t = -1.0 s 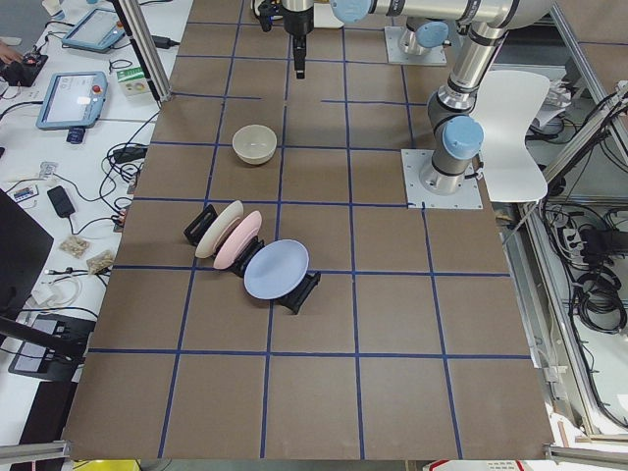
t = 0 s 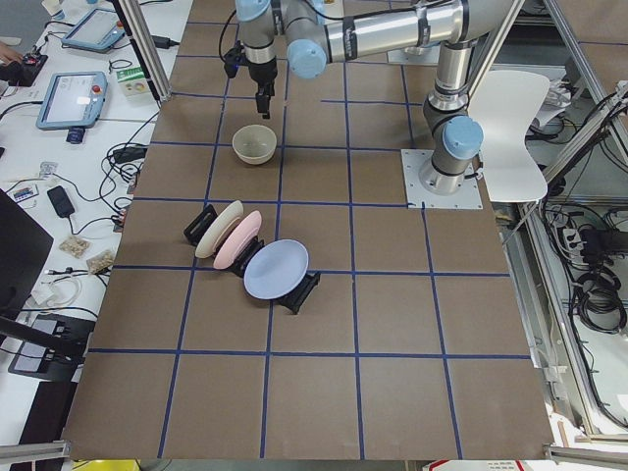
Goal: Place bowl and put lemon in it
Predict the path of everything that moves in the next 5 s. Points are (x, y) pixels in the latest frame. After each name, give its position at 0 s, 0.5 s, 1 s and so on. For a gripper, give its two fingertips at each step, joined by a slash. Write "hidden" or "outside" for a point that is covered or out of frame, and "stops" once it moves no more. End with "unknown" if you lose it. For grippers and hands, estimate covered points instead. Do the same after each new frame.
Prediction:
cream bowl: (254, 144) (254, 144) (254, 144) (254, 141) (255, 133) (255, 126) (269, 102) (279, 88) stops
right gripper: (266, 119)/(264, 112) (260, 140)/(258, 132) (253, 161)/(252, 152) (251, 166)/(250, 158) (253, 155)/(252, 149) (255, 144)/(254, 140) (270, 120)/(269, 116) (281, 105)/(280, 101) (281, 109)/(280, 105) (275, 113)/(274, 107) (276, 107)/(275, 101)

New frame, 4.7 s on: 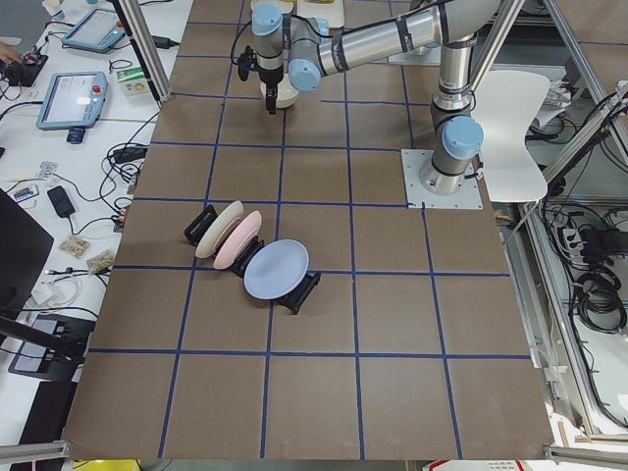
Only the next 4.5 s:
right gripper: (272, 115)/(271, 108) (278, 101)/(278, 95) (285, 88)/(285, 83) (289, 81)/(289, 77) stops
left gripper: outside outside (277, 93)/(277, 83) (278, 90)/(278, 80) (281, 83)/(281, 73) (285, 76)/(284, 67) outside outside outside outside

